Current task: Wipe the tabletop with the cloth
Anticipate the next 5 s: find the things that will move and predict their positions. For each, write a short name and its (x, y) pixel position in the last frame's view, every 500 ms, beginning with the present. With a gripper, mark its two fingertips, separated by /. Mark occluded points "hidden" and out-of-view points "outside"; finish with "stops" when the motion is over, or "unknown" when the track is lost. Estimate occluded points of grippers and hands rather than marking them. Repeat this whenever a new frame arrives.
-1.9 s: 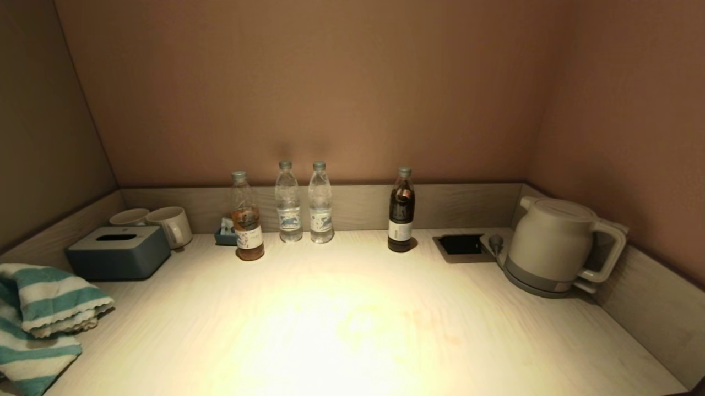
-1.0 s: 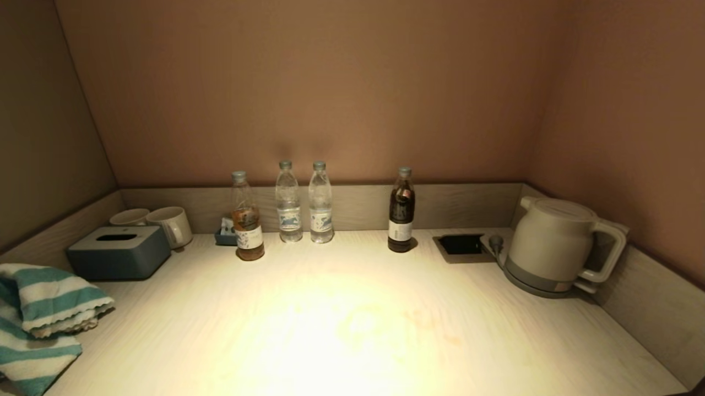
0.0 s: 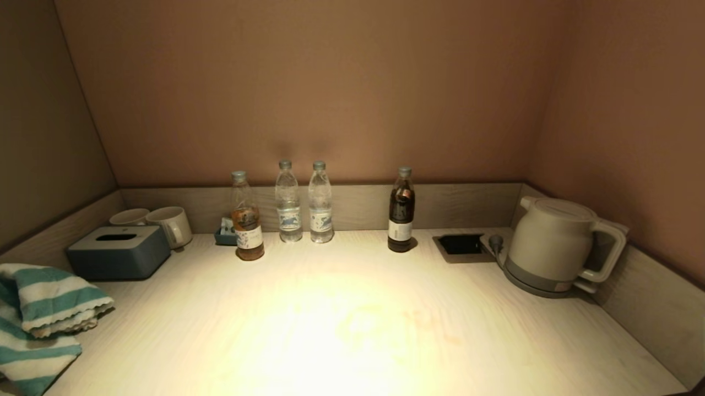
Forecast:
teal and white striped cloth: (40, 319) (40, 319) (40, 319) (40, 319) (40, 320) (40, 321) (40, 322) (38, 321) (29, 300) (58, 249) (128, 201)
robot's left gripper: outside (49, 281)/(52, 281) (61, 286)/(63, 285) (27, 289)/(72, 279) outside/(63, 276) (7, 306)/(78, 285) (24, 313)/(81, 295) (51, 304)/(55, 302) (21, 258)/(26, 256) (27, 157)/(33, 155) (105, 89)/(109, 88)

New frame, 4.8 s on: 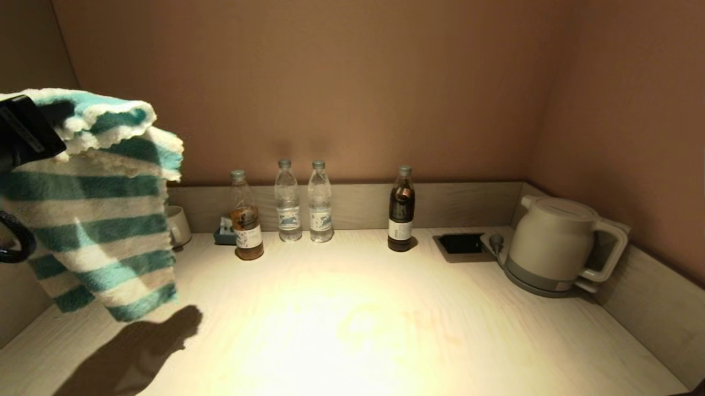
teal and white striped cloth: (101, 198) (167, 206) (237, 241) (276, 278) (275, 285) (242, 289) (200, 294) (188, 294) (195, 300) (258, 310) (291, 254)
robot's left gripper: (66, 104)/(71, 103) (155, 96)/(159, 95) (268, 179)/(271, 179) (299, 238)/(302, 239) (296, 272)/(298, 272) (244, 308)/(247, 309) (176, 302)/(179, 303) (164, 304)/(167, 304) (242, 303)/(245, 304) (312, 298)/(315, 300) (311, 179)/(315, 180)

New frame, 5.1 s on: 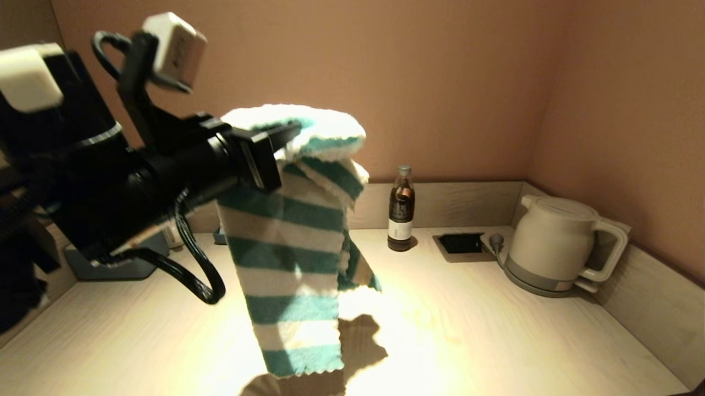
teal and white striped cloth: (295, 231) (266, 252) (288, 286) (279, 305) (269, 314) (281, 316) (293, 318) (313, 311) (348, 272) (422, 249) (457, 265)
robot's left gripper: (294, 124)/(298, 125) (285, 173)/(289, 173) (308, 217)/(311, 218) (297, 257)/(300, 257) (267, 292)/(270, 292) (286, 310)/(289, 311) (331, 299)/(334, 300) (358, 278)/(361, 279) (388, 216)/(392, 217) (467, 155)/(472, 156) (507, 189)/(512, 191)

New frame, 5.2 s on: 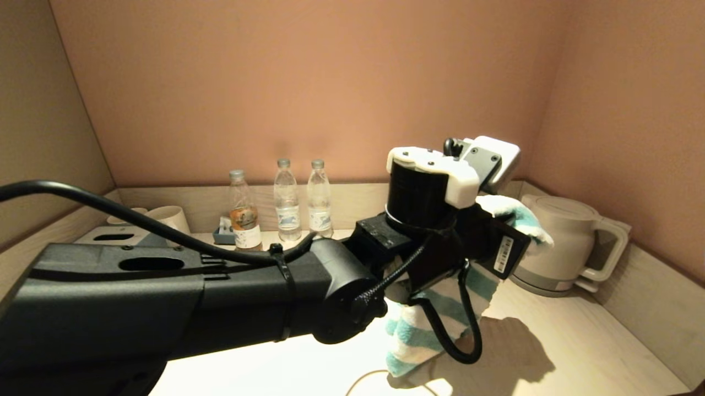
teal and white striped cloth: (460, 277) (474, 312) (465, 323) (451, 321) (440, 316) (421, 301) (377, 277) (354, 269) (351, 271) (373, 282) (395, 293)
robot's left gripper: (513, 212)/(518, 214) (528, 269)/(533, 272) (509, 312)/(513, 314) (475, 328)/(479, 331) (448, 325)/(451, 327) (414, 300)/(417, 302) (376, 269)/(378, 270) (344, 259)/(346, 260) (344, 263)/(347, 263) (389, 285)/(392, 286) (448, 312)/(451, 314)

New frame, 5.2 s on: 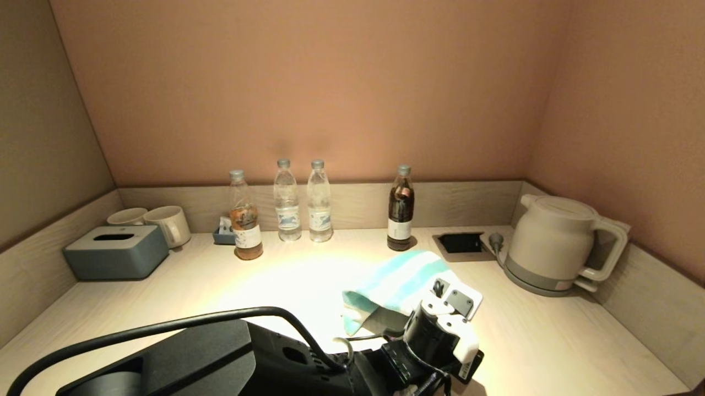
teal and white striped cloth: (404, 297) (433, 300) (463, 303) (452, 307) (441, 311) (425, 313) (412, 316) (393, 299) (355, 277) (340, 270) (337, 266)
robot's left gripper: (456, 316)/(459, 318) (488, 266)/(492, 268) (491, 261)/(496, 263) (510, 279)/(516, 280) (470, 289)/(474, 290) (408, 292)/(411, 292) (395, 301)/(398, 302) (372, 279)/(375, 279) (326, 255)/(329, 255) (300, 241)/(302, 241) (323, 251)/(326, 251)

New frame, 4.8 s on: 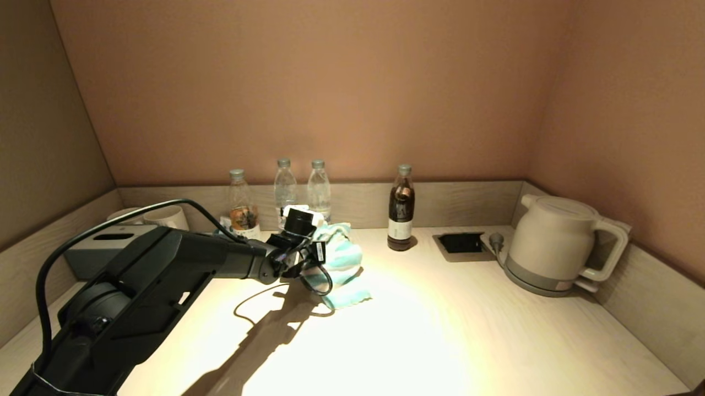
teal and white striped cloth: (331, 265) (348, 268) (372, 278) (434, 304) (432, 308) (424, 305) (415, 303) (377, 287) (343, 279) (306, 279) (256, 287)
robot's left gripper: (307, 243)/(309, 243) (330, 255)/(333, 255) (366, 267)/(369, 267) (464, 307)/(468, 309) (466, 326)/(470, 327) (447, 346)/(450, 347) (407, 326)/(411, 327) (352, 300)/(355, 300) (313, 295)/(316, 295) (272, 290)/(275, 290) (212, 313)/(216, 312)

